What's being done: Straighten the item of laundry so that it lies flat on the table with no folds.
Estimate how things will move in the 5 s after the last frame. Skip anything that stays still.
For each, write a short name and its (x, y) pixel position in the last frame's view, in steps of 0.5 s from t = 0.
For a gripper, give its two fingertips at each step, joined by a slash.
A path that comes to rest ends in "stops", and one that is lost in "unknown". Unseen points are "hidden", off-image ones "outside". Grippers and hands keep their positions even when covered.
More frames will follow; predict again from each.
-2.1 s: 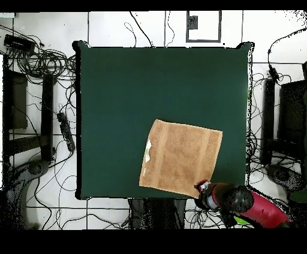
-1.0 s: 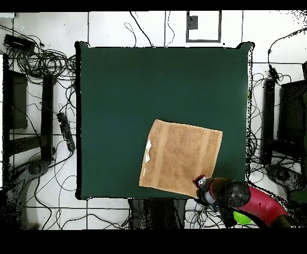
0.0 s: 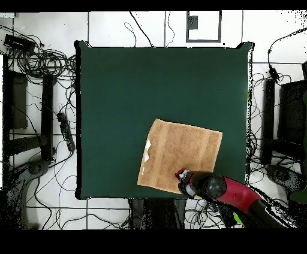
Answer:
gripper: (178, 176)/(183, 183) (178, 175)/(183, 183) (178, 175)/(183, 182) (178, 175)/(182, 182) (178, 175)/(182, 182) (187, 176)/(191, 183) (200, 179)/(205, 187) (208, 182)/(214, 191) (209, 181)/(214, 190) (200, 174)/(205, 182) (183, 165)/(188, 173)

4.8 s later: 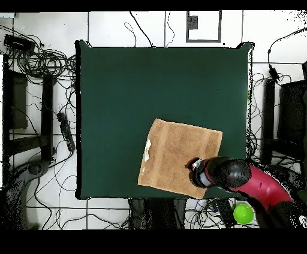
gripper: (191, 169)/(196, 177) (178, 160)/(183, 169) (170, 149)/(175, 157) (170, 140)/(175, 148) (178, 125)/(182, 133) (181, 117)/(184, 125) (181, 115)/(184, 124) (177, 108)/(179, 117) (170, 103)/(171, 111) (163, 103)/(164, 112) (159, 111)/(160, 120)

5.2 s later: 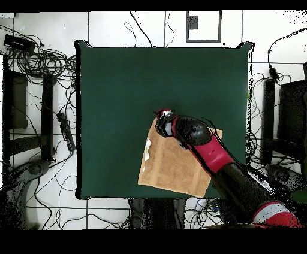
gripper: (155, 116)/(156, 125) (153, 118)/(154, 127) (159, 126)/(161, 135) (173, 134)/(174, 142) (173, 134)/(175, 142) (173, 133)/(175, 142) (173, 131)/(174, 140) (166, 126)/(166, 134) (155, 117)/(155, 126) (148, 115)/(148, 124) (159, 129)/(161, 138)

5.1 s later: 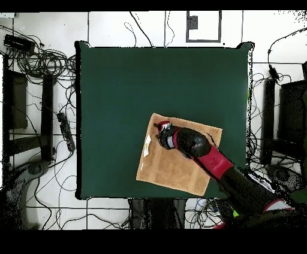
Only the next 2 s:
gripper: (155, 124)/(156, 132) (177, 149)/(182, 157) (207, 157)/(212, 167) (243, 170)/(250, 181) (285, 195)/(293, 209)

